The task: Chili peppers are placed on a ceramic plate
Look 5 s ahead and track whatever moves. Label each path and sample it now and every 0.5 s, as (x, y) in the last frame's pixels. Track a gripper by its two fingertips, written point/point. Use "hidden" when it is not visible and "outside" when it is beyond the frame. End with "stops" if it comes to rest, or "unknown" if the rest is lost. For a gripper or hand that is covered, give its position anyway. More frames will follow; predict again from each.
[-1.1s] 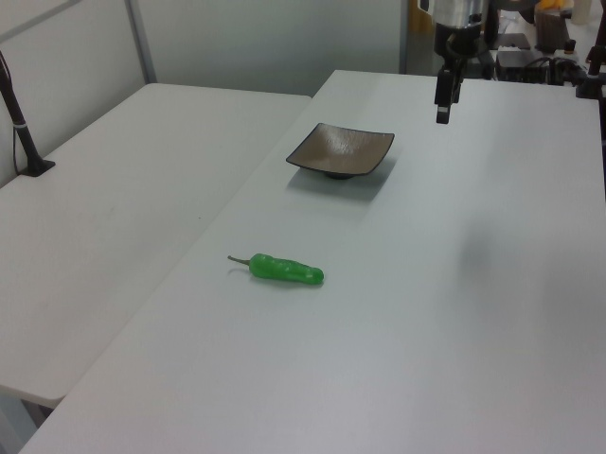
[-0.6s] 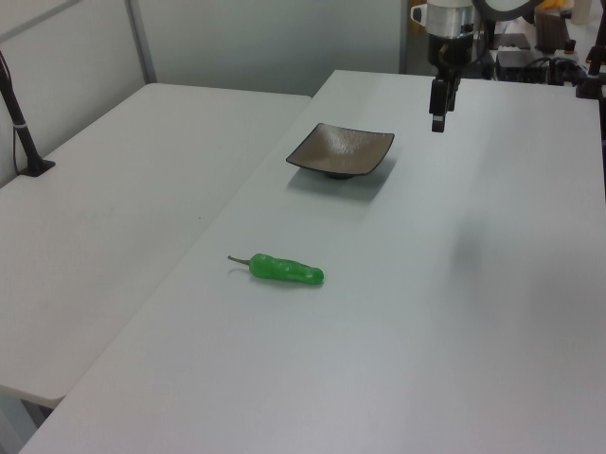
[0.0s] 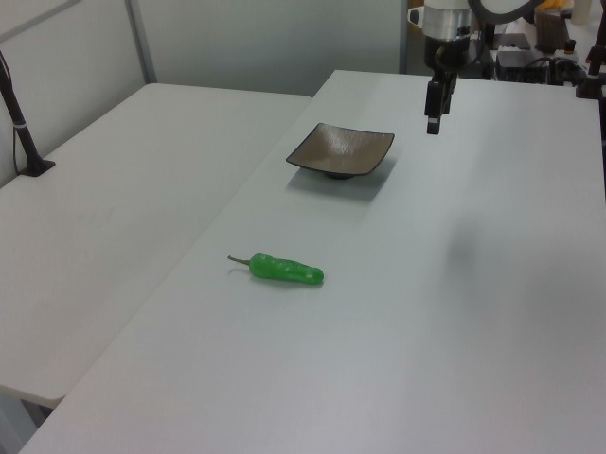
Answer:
green chili pepper: (281, 270) (281, 270) (281, 270) (281, 270) (281, 270) (281, 270) (281, 270) (280, 270) (273, 247) (294, 209) (326, 159)
gripper: (444, 114)/(434, 133) (408, 136)/(396, 154) (357, 159)/(338, 175) (315, 189)/(292, 204) (288, 219)/(265, 233) (287, 248)/(265, 264) (289, 260)/(269, 278) (281, 272)/(273, 281) (274, 251)/(265, 259) (295, 212)/(288, 221) (325, 162)/(319, 171)

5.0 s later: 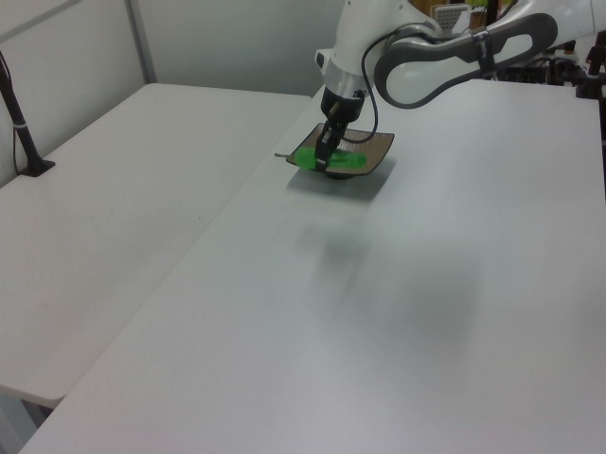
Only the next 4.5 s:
green chili pepper: (326, 159) (342, 133) (346, 115) (339, 124) (340, 155) stops
gripper: (325, 162)/(319, 171) (346, 130)/(340, 140) (345, 111)/(339, 120) (340, 108)/(334, 119) (341, 99)/(327, 123) (349, 104)/(336, 128) (384, 112)/(373, 136) (416, 109)/(407, 129) (446, 92)/(439, 108) (451, 91)/(443, 107)

